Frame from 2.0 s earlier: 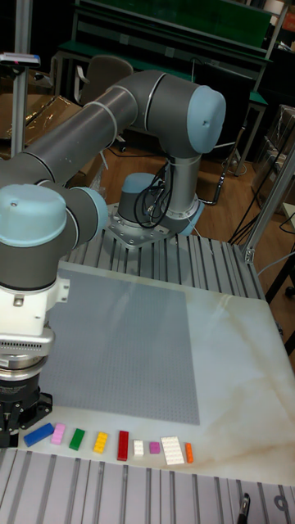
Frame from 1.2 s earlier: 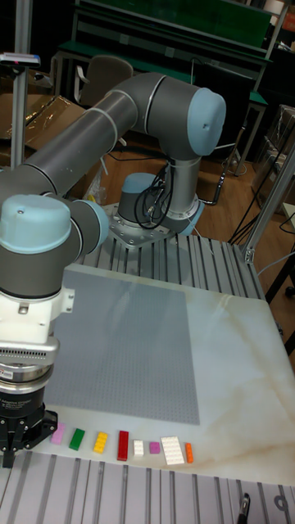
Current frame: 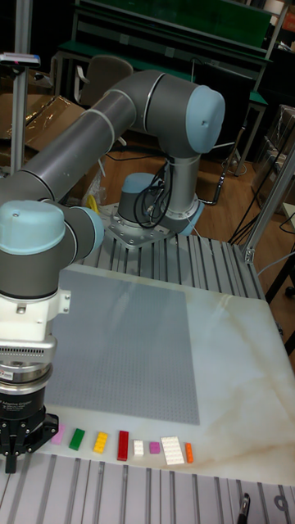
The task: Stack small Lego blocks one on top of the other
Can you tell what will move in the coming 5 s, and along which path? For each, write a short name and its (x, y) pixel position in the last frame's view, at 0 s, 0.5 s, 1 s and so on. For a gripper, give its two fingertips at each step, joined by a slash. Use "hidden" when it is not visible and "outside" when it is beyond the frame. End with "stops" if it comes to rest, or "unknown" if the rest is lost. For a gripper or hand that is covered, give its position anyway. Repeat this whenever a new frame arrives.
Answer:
black Lego plate: (3, 439) (3, 439) (3, 439) (3, 438) (2, 435) (2, 432) (1, 428) stops
black robot gripper: (8, 471)/(13, 472) (8, 468)/(14, 469) (9, 464)/(14, 465) (9, 459)/(14, 460) (8, 453)/(14, 453) (8, 446)/(13, 447) (6, 441)/(11, 441) (3, 440)/(8, 441) (1, 427)/(2, 428) (0, 414)/(0, 415) (0, 413)/(0, 414)

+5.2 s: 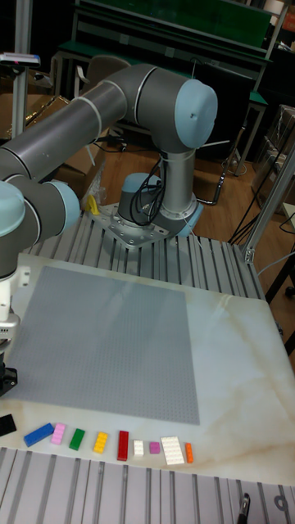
black Lego plate: (1, 427) (1, 427) (3, 432) (6, 438) stops
black robot gripper: (0, 414)/(0, 415) (0, 419)/(0, 420) (0, 423)/(0, 424) (0, 427)/(0, 428) (0, 433)/(1, 434) (0, 441)/(2, 442) (9, 452)/(13, 453) (16, 461)/(21, 462) (16, 465)/(21, 466) (15, 464)/(20, 465) (15, 462)/(20, 463)

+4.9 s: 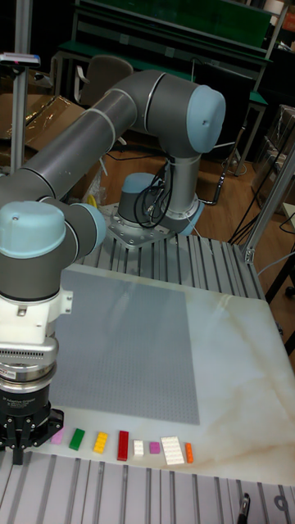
black Lego plate: (6, 439) (6, 438) (6, 437) (3, 433) (1, 428) (1, 425) (0, 422) (0, 420) stops
black robot gripper: (15, 463)/(20, 464) (16, 458)/(21, 458) (17, 453)/(22, 453) (14, 445)/(19, 445) (11, 437)/(15, 437) (7, 433)/(10, 434) (2, 428)/(3, 429) (0, 427)/(0, 428) (0, 428)/(0, 429) (0, 431)/(0, 432) (0, 432)/(0, 433)

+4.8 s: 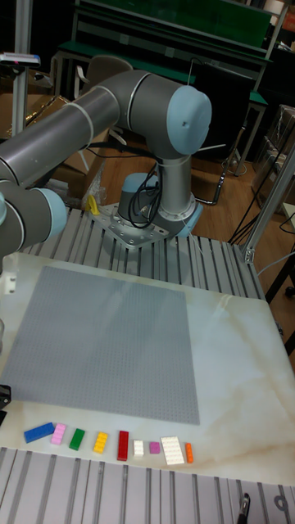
black robot gripper: (0, 433)/(0, 434) (0, 432)/(0, 433) (0, 431)/(0, 432) (0, 430)/(0, 431) (0, 429)/(0, 429) (0, 431)/(0, 432) (0, 434)/(0, 435) (0, 433)/(0, 434) (0, 431)/(0, 432) (0, 427)/(0, 428) (0, 423)/(0, 424)

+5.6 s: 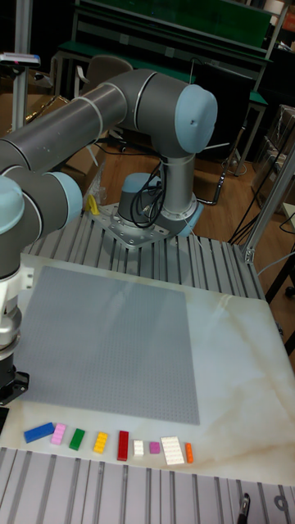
black robot gripper: (0, 418)/(0, 419) (0, 418)/(0, 419) (0, 414)/(9, 419) (0, 413)/(17, 421) (0, 418)/(17, 426) (0, 423)/(18, 431) (0, 426)/(14, 432) (0, 427)/(12, 433) (0, 428)/(10, 432) stops

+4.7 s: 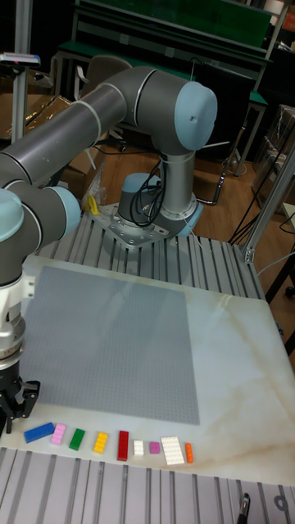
black Lego plate: (0, 422) (0, 425) (0, 426) (0, 426) (0, 425) (0, 422) (4, 418) (9, 413) (14, 409) (29, 406) (34, 406)
black robot gripper: (0, 428)/(8, 432) (0, 428)/(8, 432) (0, 428)/(7, 432) (0, 429)/(6, 433) (0, 428)/(3, 432) (0, 426)/(1, 429) (0, 422)/(7, 425) (1, 418)/(16, 421) (1, 414)/(25, 418) (16, 411)/(40, 415) (21, 411)/(45, 414)

